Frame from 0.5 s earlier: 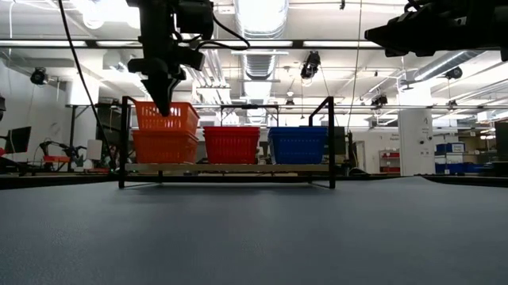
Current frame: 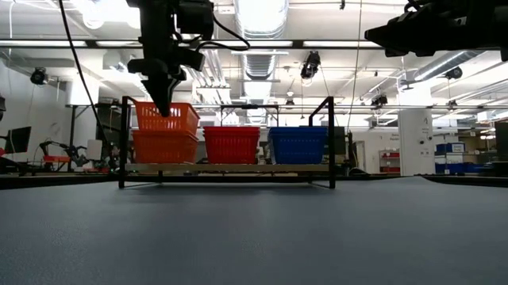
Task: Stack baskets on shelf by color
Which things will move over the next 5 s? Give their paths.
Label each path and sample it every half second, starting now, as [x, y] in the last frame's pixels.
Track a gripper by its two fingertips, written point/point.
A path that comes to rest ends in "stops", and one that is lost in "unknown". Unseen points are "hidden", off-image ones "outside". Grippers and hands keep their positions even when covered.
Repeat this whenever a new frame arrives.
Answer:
orange plastic basket: [167, 120] [167, 122] [167, 123] [166, 132] [165, 141] stops
robot's left gripper: [167, 116]/[167, 116] [167, 116]/[167, 116] [167, 116]/[166, 116] [168, 116]/[165, 117] [169, 115]/[166, 115] [216, 98]/[216, 98] [245, 93]/[245, 93] [236, 69]/[236, 69] [183, 37]/[183, 37] [147, 47]/[147, 47] [128, 44]/[128, 44]
robot's right gripper: [367, 35]/[366, 35] [367, 35]/[366, 35] [367, 35]/[366, 35] [367, 35]/[366, 35] [367, 35]/[366, 35] [367, 35]/[366, 35] [367, 39]/[366, 39] [373, 33]/[372, 33] [393, 27]/[392, 28] [405, 24]/[404, 24] [411, 24]/[410, 24]

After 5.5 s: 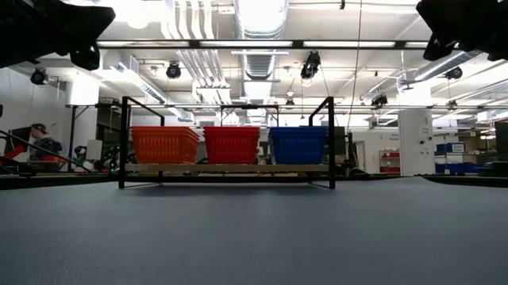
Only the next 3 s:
robot's left gripper: [113, 14]/[113, 14] [117, 21]/[117, 21] [120, 28]/[120, 28] [123, 35]/[123, 35] [125, 41]/[125, 41] stops

